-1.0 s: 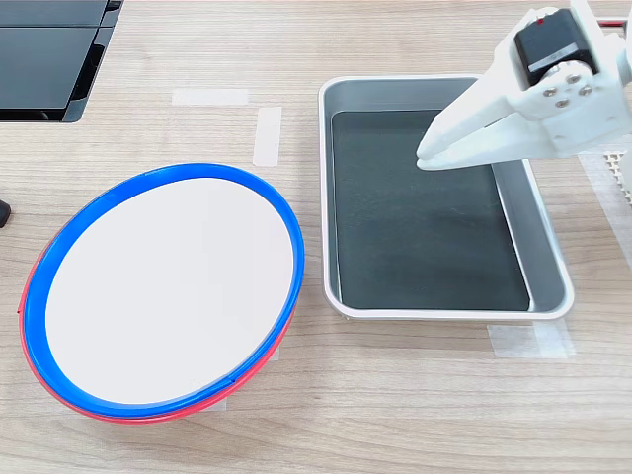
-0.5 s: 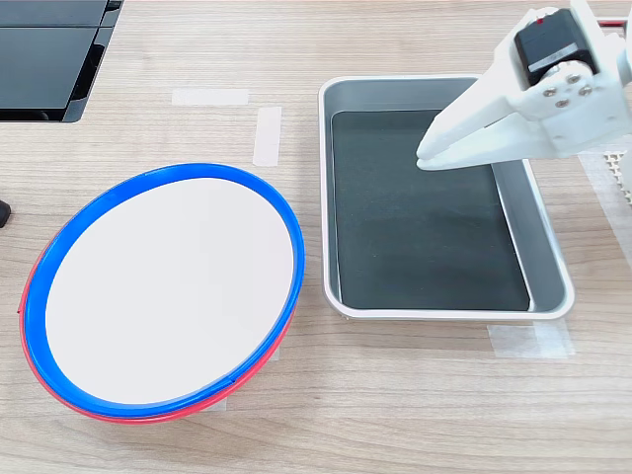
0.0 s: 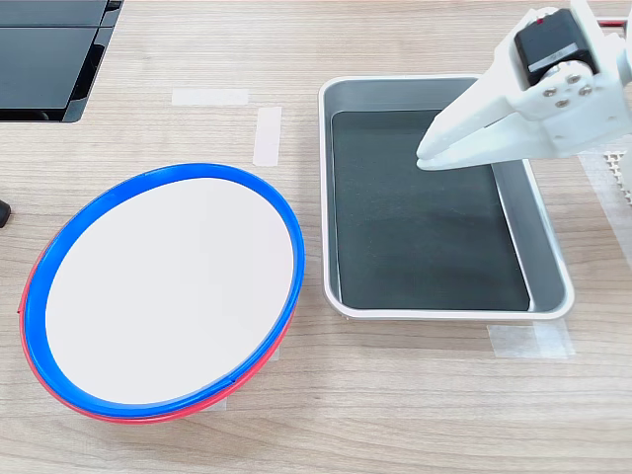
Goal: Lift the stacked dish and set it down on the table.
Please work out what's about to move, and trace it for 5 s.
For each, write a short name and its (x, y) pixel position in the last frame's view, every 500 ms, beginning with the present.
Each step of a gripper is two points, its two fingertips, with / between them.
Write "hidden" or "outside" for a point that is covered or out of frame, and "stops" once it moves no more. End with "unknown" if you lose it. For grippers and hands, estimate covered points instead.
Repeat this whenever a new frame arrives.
white dish with blue rim: (165, 291) (165, 291) (165, 291) (165, 291) (157, 289) (145, 297) (135, 288) (148, 151) (167, 51) (199, 91) (194, 106)
white dish with red rim: (159, 298) (159, 298) (159, 298) (159, 298) (159, 298) (159, 298) hidden hidden (144, 308) stops
gripper: (424, 88)/(424, 88) (424, 88)/(424, 88) (408, 72)/(415, 87) (311, 171)/(339, 181) (266, 238)/(292, 239) (254, 241)/(257, 242) (243, 219)/(244, 219) (219, 30)/(220, 31) outside (265, 44)/(266, 44) (260, 64)/(260, 64)

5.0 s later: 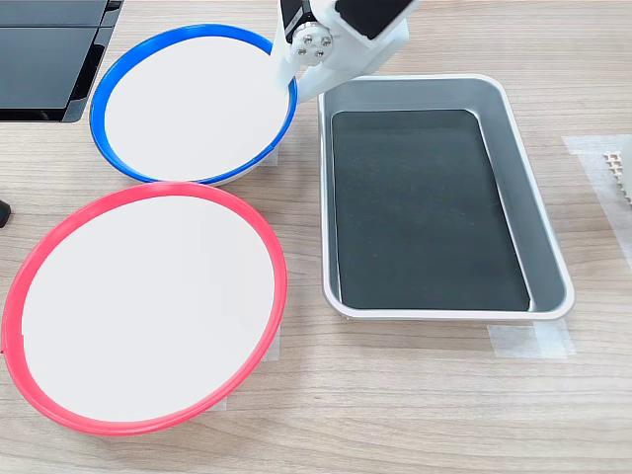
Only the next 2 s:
gripper: (260, 64)/(260, 64) (274, 48)/(285, 53) outside (420, 82)/(420, 82) (425, 93)/(425, 93)

